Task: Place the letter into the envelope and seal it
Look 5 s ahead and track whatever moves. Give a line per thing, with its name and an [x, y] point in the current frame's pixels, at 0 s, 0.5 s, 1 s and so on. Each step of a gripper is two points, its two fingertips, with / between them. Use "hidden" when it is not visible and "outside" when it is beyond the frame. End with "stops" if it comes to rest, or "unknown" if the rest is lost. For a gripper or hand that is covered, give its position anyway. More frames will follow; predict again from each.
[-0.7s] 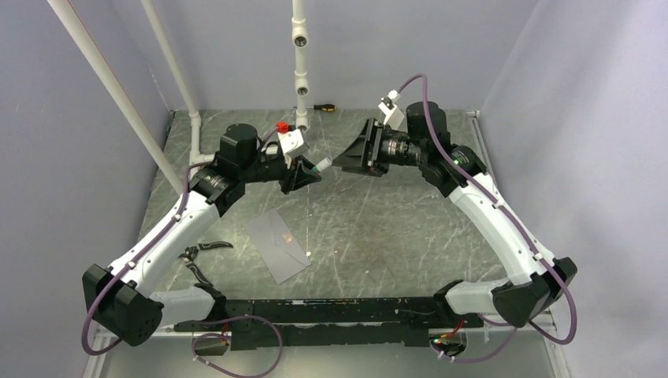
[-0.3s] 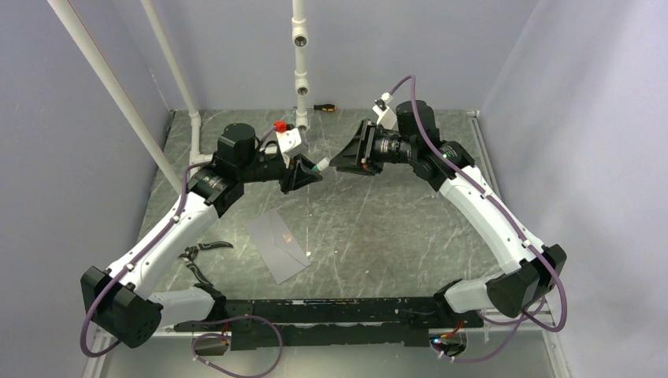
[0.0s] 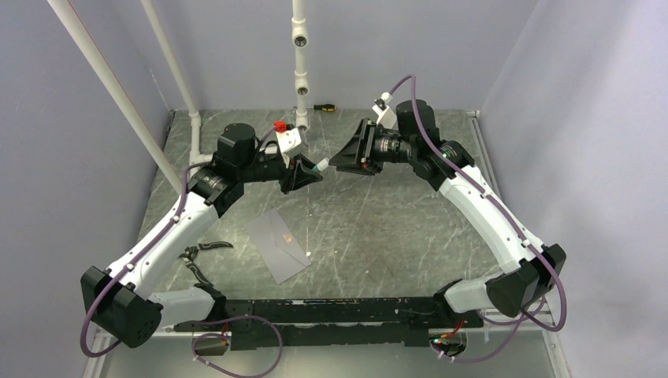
green and white glue stick: [318, 167] [320, 167] [320, 168] [317, 175] [311, 179] [309, 176] [311, 176] [308, 174] [294, 188] [296, 195] [290, 193]
robot's left gripper: [321, 171]/[322, 176] [321, 170]/[322, 175] [323, 171]/[324, 176] [322, 174]/[324, 179] [317, 183]/[318, 187] [313, 181]/[314, 185] [317, 176]/[318, 180] [309, 179]/[312, 181] [295, 187]/[299, 186] [292, 195]/[301, 194] [282, 191]/[308, 187]
robot's right gripper: [330, 161]/[337, 166] [329, 152]/[339, 156] [324, 159]/[331, 161] [322, 166]/[326, 166] [316, 176]/[321, 176] [312, 176]/[316, 176] [314, 170]/[328, 171] [355, 137]/[371, 146] [358, 171]/[375, 181] [358, 181]/[375, 189] [359, 184]/[376, 193]

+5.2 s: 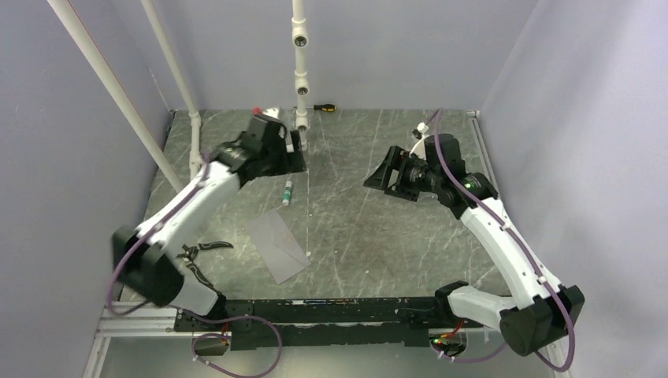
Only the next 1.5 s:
green and white glue stick: [287, 192] [280, 193] [275, 192] [269, 191]
robot's left gripper: [275, 169]/[304, 166] [207, 172]/[242, 171] [154, 198]/[193, 193] [153, 200]/[192, 195]
robot's right gripper: [366, 183]/[385, 190] [435, 159]/[470, 169] [476, 155]/[515, 170] [471, 150]/[510, 163]

